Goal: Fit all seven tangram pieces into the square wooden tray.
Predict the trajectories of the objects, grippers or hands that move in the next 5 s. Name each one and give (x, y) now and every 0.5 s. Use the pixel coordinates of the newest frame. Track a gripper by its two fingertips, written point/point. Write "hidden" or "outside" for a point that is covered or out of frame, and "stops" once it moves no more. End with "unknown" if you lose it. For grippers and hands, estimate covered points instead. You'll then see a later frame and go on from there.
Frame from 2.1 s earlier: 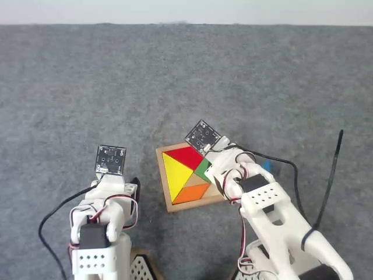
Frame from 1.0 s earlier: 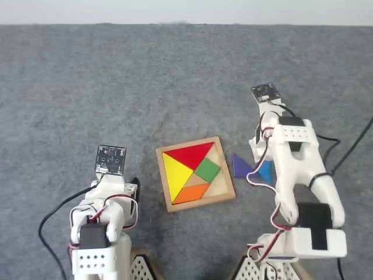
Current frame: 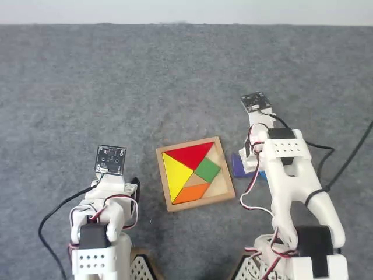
small blue triangle: (266, 171) (266, 171) (268, 170) (271, 168) (273, 166) (275, 165) stops
purple triangle: (242, 168) (242, 168) (244, 167) (247, 167) (250, 167) stops
right gripper: (256, 157)/(262, 156) (259, 160)/(265, 159) (261, 161)/(268, 160) (266, 158)/(272, 157) (268, 155)/(275, 154) (269, 156)/(276, 156) (272, 153)/(279, 152) (270, 150)/(277, 149) (268, 150)/(276, 150) (266, 158)/(276, 157) (267, 155)/(277, 154)

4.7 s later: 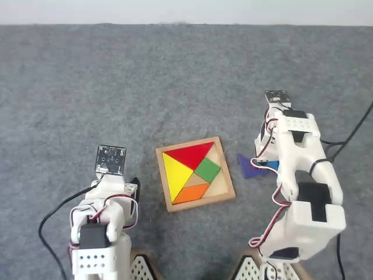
small blue triangle: (274, 164) (274, 162) hidden (264, 162) (267, 163) (269, 163) (268, 163) (271, 164) (272, 164) (272, 161) (270, 157)
right gripper: (265, 160)/(276, 159) (268, 152)/(277, 151) (233, 146)/(241, 143) (252, 154)/(261, 152) (256, 157)/(266, 154) (260, 159)/(271, 156) (256, 154)/(265, 152) (262, 161)/(271, 159) (262, 163)/(273, 161) (263, 162)/(275, 161) (264, 154)/(277, 155)

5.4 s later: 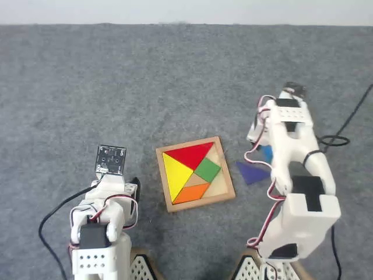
right gripper: (265, 143)/(277, 148) (264, 144)/(277, 149) (263, 145)/(277, 150) (262, 146)/(276, 150) (267, 141)/(276, 146) (274, 138)/(280, 143) (275, 139)/(281, 144) (270, 140)/(278, 144) (256, 136)/(269, 138) (252, 140)/(271, 142) (252, 142)/(272, 144)

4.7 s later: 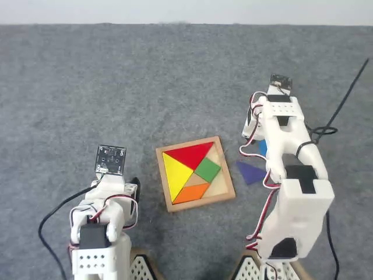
small blue triangle: (266, 147) (266, 147) (266, 147) (266, 148) (269, 147) (256, 144) (226, 146) (215, 154) stops
right gripper: (251, 142)/(272, 144) (253, 142)/(272, 145) (254, 142)/(272, 145) (256, 142)/(273, 146) (259, 142)/(275, 146) (246, 139)/(263, 141) (215, 144)/(231, 140) (205, 155)/(220, 149) (205, 155)/(220, 150) (208, 155)/(224, 151) (225, 153)/(240, 149)

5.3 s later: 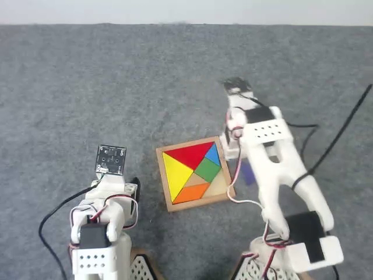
purple triangle: (252, 173) (252, 173) (252, 173) (254, 171) (257, 167) (265, 150) (263, 143) (262, 143) (262, 143) (262, 141) (260, 138)
right gripper: (235, 152)/(249, 148) (244, 172)/(255, 163) (246, 174)/(258, 167) (248, 171)/(262, 170) (248, 171)/(262, 174) (265, 149)/(277, 156) (267, 136)/(278, 145) (259, 134)/(270, 143) (259, 133)/(271, 142) (258, 132)/(270, 142) (255, 131)/(268, 141)

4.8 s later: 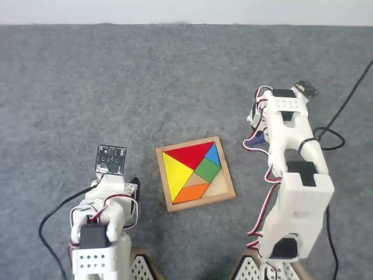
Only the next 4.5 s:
purple triangle: (260, 138) (260, 137) (246, 150) (229, 166) (220, 173) (216, 174) (214, 174) (216, 173) (215, 177) (214, 186)
right gripper: (255, 131)/(268, 141) (254, 131)/(268, 140) (239, 145)/(254, 151) (222, 163)/(236, 164) (212, 171)/(226, 171) (209, 172)/(223, 173) (211, 171)/(224, 171) (221, 166)/(233, 164) (222, 170)/(233, 167) (219, 178)/(230, 175)

